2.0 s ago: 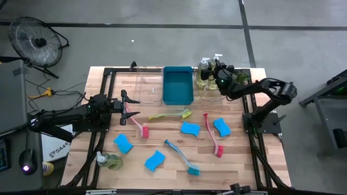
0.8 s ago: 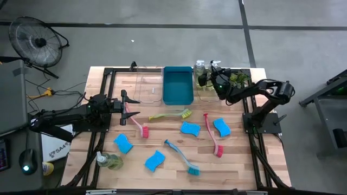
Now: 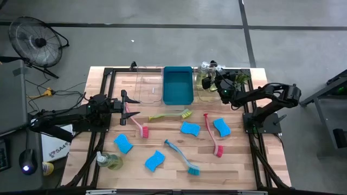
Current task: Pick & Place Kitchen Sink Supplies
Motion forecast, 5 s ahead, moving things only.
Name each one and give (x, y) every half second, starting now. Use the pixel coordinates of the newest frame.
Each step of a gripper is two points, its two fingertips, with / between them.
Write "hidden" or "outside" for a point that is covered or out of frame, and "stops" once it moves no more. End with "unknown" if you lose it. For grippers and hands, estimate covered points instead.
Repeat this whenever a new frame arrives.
robot's right gripper: (208, 70)/(218, 67) (210, 68)/(221, 65) (210, 66)/(221, 63) (212, 64)/(224, 62) (214, 64)/(225, 61) (215, 59)/(227, 56) (211, 52)/(224, 46) (200, 62)/(211, 53) (191, 83)/(199, 71) (193, 100)/(198, 88) (211, 107)/(212, 99)

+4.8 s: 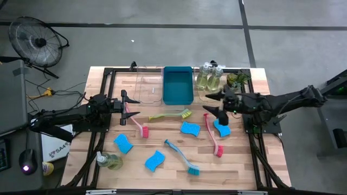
robot's left gripper: (140, 104)/(140, 113) (140, 104)/(140, 113) (140, 104)/(140, 113) (140, 104)/(140, 113) (140, 104)/(140, 113) (140, 104)/(140, 113) (140, 104)/(140, 113) (140, 104)/(140, 113) (140, 104)/(140, 113) (139, 113)/(137, 121) (129, 126)/(122, 133)
robot's right gripper: (203, 107)/(205, 97) (220, 106)/(220, 100) (222, 104)/(222, 102) (221, 109)/(221, 109) (218, 113)/(218, 113) stops

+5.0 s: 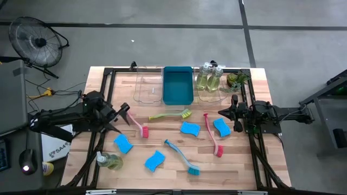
robot's left gripper: (129, 126)/(122, 133) (122, 135)/(113, 140) (117, 145)/(107, 149) (114, 150)/(104, 153) (115, 150)/(104, 155) (115, 151)/(101, 157) (116, 150)/(103, 157) (116, 152)/(102, 158) (113, 158)/(98, 164) (116, 165)/(101, 171) (120, 165)/(108, 173)

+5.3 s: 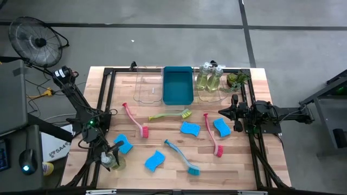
clear soap pump bottle: (113, 161) (112, 159) (127, 147) (142, 134) (170, 129) (177, 117) (181, 111) (182, 109) (182, 105) (183, 102) (183, 102)
robot's left gripper: (118, 166)/(110, 171) (121, 164)/(114, 169) (130, 152)/(126, 159) (148, 130)/(146, 139) (180, 126)/(178, 135) (189, 113)/(188, 122) (190, 107)/(188, 115) (191, 107)/(189, 115) (191, 101)/(190, 110) stops
robot's right gripper: (219, 112)/(219, 112) (219, 112)/(219, 112) (219, 112)/(219, 112) (219, 109)/(219, 109) (219, 108)/(219, 107) (222, 104)/(221, 104) (223, 105)/(223, 104) (210, 100)/(210, 100) (197, 102)/(197, 101) (196, 102)/(196, 101) (194, 108)/(193, 99)

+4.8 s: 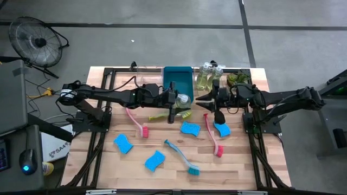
clear soap pump bottle: (183, 102) (183, 102) (182, 102) (182, 102) (182, 102) (182, 101) (183, 102) (184, 104) (184, 102) (187, 97) (189, 92)
robot's left gripper: (190, 99)/(190, 107) (190, 98)/(190, 106) (190, 100)/(190, 108) (190, 100)/(190, 108) (190, 100)/(190, 109) (190, 100)/(190, 109) (191, 101)/(191, 109) (192, 100)/(192, 109) (192, 100)/(192, 109) (190, 100)/(189, 114) (172, 88)/(174, 102)
robot's right gripper: (196, 104)/(196, 100) (188, 108)/(187, 95) (185, 110)/(185, 97) (183, 111)/(182, 97) (183, 110)/(182, 97) (182, 108)/(182, 95) (182, 111)/(181, 96) (183, 109)/(181, 97) (182, 108)/(182, 96) (182, 106)/(182, 94) (182, 95)/(186, 85)

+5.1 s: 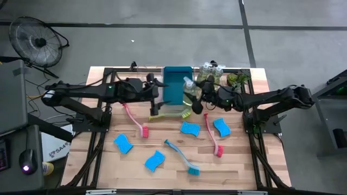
clear soap pump bottle: (190, 92) (200, 88) (211, 84) (212, 82) (210, 82) (209, 84) (209, 85) (208, 86) (208, 86) stops
robot's left gripper: (169, 86)/(171, 100) (166, 84)/(167, 99) (166, 84)/(167, 99) (166, 86)/(167, 101) (167, 88)/(167, 102) (167, 88)/(167, 103) (167, 90)/(167, 105) stops
robot's right gripper: (184, 91)/(190, 82) (200, 77)/(209, 71) (208, 75)/(218, 71) (208, 74)/(219, 71) (204, 76)/(215, 74) (203, 77)/(214, 76) (203, 78)/(213, 77) (200, 80)/(210, 78) (198, 82)/(209, 79) (204, 78)/(216, 74) (209, 76)/(221, 72)

